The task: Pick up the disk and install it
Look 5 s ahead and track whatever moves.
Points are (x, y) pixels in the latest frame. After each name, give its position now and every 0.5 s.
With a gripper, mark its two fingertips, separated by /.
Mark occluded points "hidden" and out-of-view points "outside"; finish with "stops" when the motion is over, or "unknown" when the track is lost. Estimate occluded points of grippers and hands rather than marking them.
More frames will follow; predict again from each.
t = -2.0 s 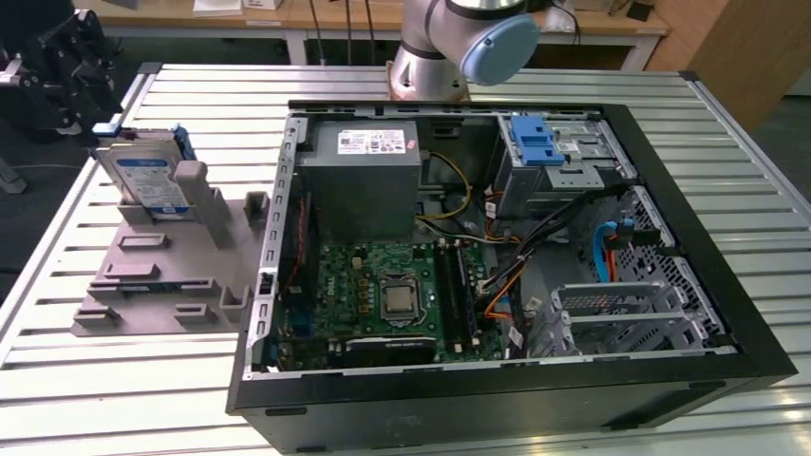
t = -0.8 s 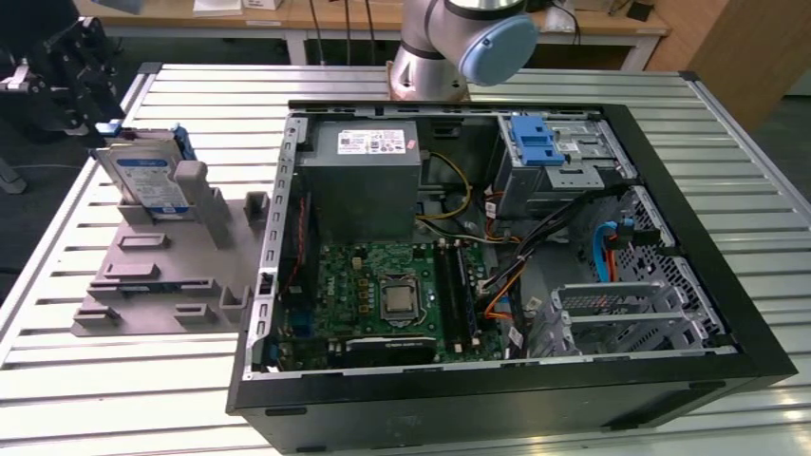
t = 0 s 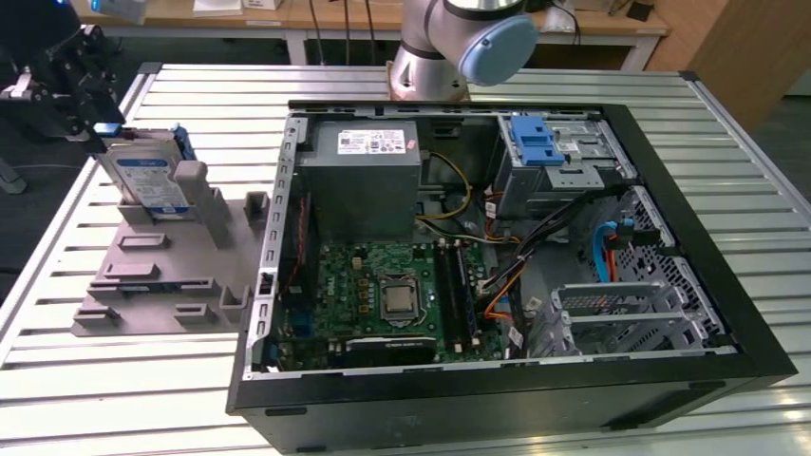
gripper: (119, 127)/(102, 154) (122, 131)/(105, 158) (123, 134)/(107, 161) (123, 135)/(107, 161) (123, 138)/(109, 160) (123, 139)/(109, 162) stops

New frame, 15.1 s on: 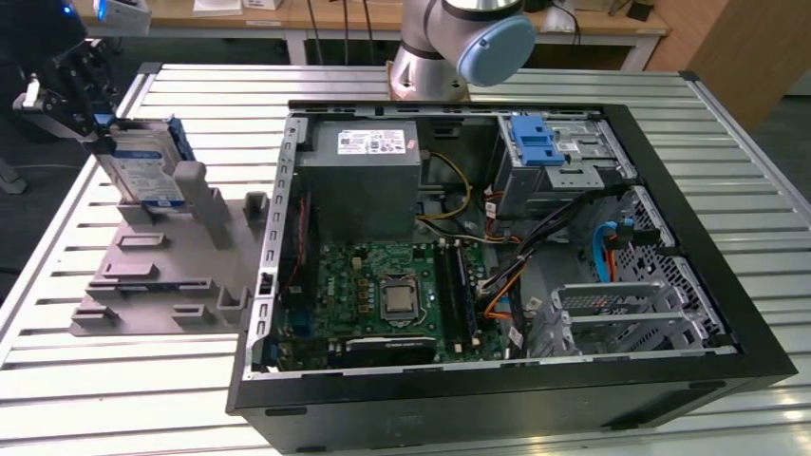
hard disk in blue caddy: (147, 166) (147, 166) (146, 165) (146, 163) (145, 161) (143, 159) (141, 157) (140, 155) stops
gripper: (119, 140)/(109, 154) (119, 140)/(109, 154) (119, 139)/(109, 154) (118, 137)/(108, 152) (116, 135)/(106, 150) (115, 132)/(105, 147) (114, 131)/(103, 145) (113, 129)/(102, 144) (111, 127)/(101, 142) stops

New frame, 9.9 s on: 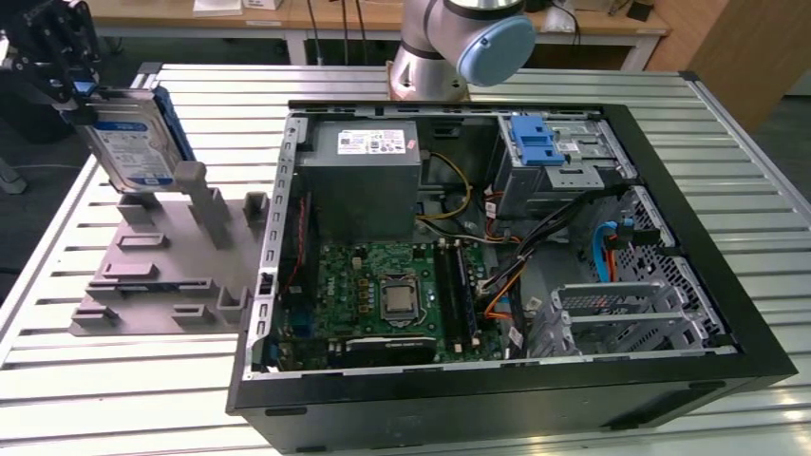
hard disk in blue caddy: (133, 139) (133, 139) (133, 137) (132, 136) (130, 134) (129, 132) (128, 130) (127, 129) stops
gripper: (102, 111)/(91, 125) (102, 110)/(91, 125) (101, 109)/(90, 123) (100, 107)/(89, 121) (98, 104)/(87, 119) (97, 102)/(86, 117) (96, 100)/(85, 115) (95, 99)/(84, 113) (94, 97)/(82, 111) stops

